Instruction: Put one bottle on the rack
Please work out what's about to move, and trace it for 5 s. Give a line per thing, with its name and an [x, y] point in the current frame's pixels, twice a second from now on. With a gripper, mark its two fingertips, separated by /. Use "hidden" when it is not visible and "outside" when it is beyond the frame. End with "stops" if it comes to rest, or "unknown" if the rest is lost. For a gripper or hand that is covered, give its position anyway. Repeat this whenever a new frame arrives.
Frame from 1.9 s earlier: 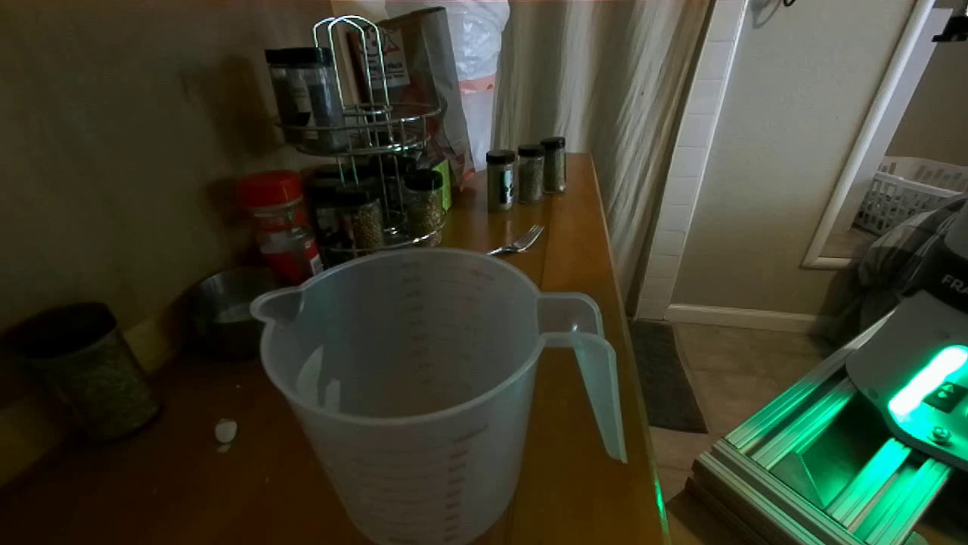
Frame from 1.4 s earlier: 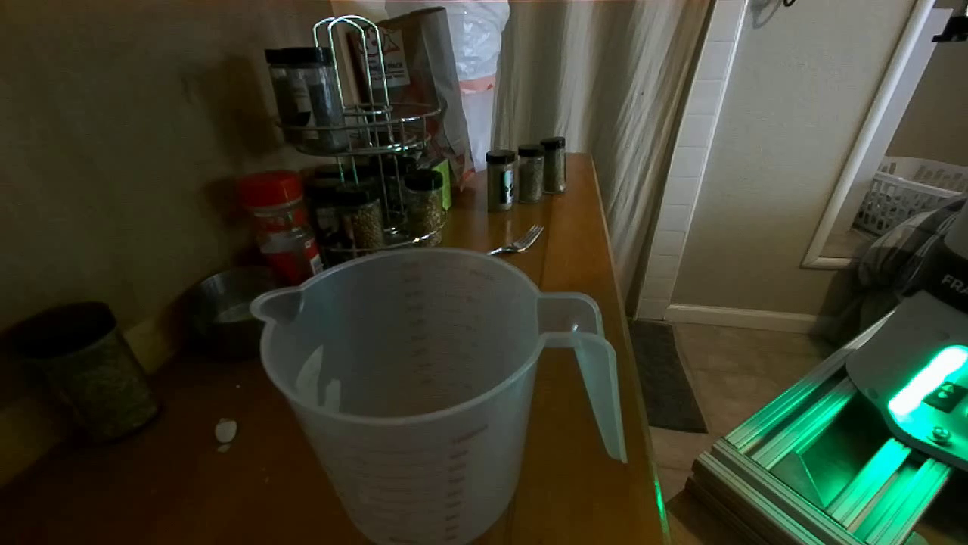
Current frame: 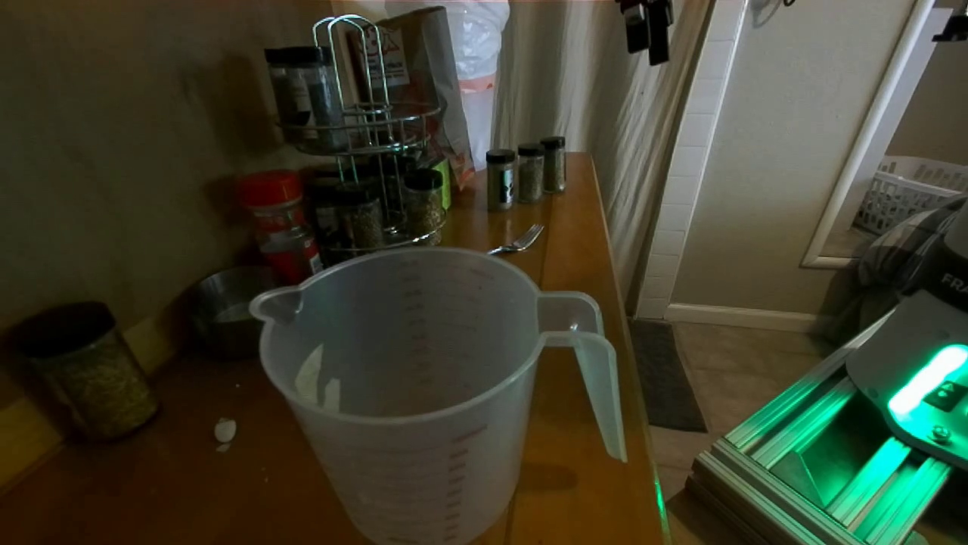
gripper: [660, 62]/[641, 53] [641, 64]/[627, 55] [571, 79]/[571, 76] [542, 73]/[548, 73] [505, 90]/[524, 93] [517, 127]/[530, 138] [512, 125]/[521, 139] [514, 133]/[524, 143] [514, 133]/[523, 143] [510, 138]/[521, 148] [507, 146]/[519, 157]

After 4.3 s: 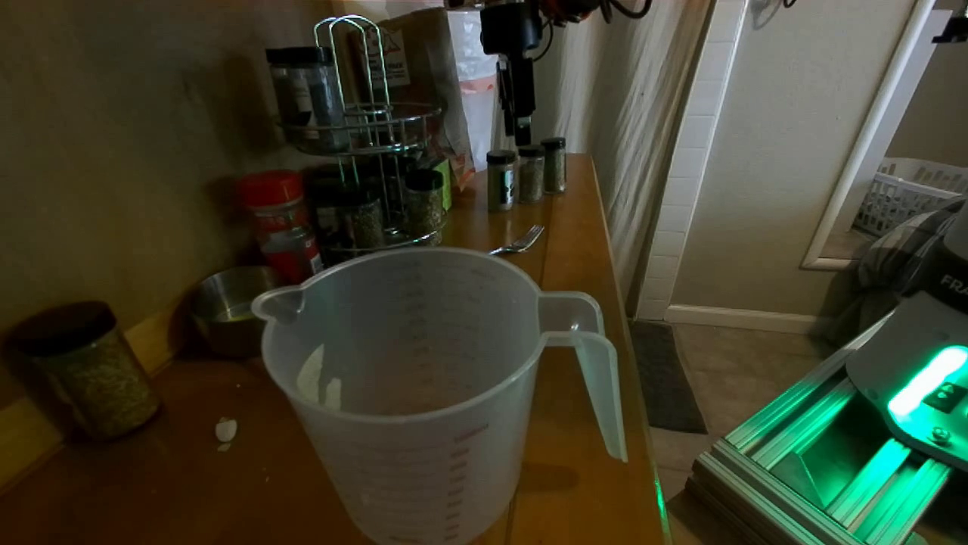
black-capped spice bottle: [501, 180] [501, 180] [501, 180] [502, 180] [502, 183] [501, 176] [524, 108] [480, 67] [425, 32] [420, 28] [416, 24]
gripper: [512, 134]/[523, 144] [508, 145]/[520, 156] [505, 144]/[517, 156] [503, 147]/[515, 161] [503, 163]/[510, 171] [501, 159]/[507, 167] [522, 92]/[534, 95] [494, 6]/[515, 6] outside outside outside

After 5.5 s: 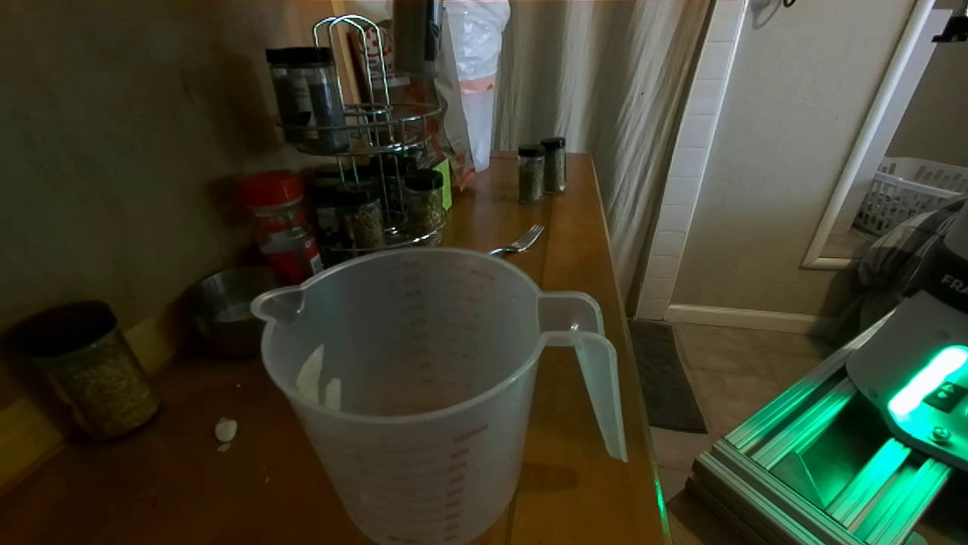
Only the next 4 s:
black-capped spice bottle: [416, 24] [411, 51] [396, 52] [386, 63] [374, 79] [362, 94] [350, 98] [338, 100] [335, 100]
gripper: outside [410, 18]/[438, 19] [392, 19]/[421, 24] [380, 31]/[409, 37] [364, 46]/[392, 53] [357, 64]/[385, 70] [337, 39]/[388, 50] outside outside

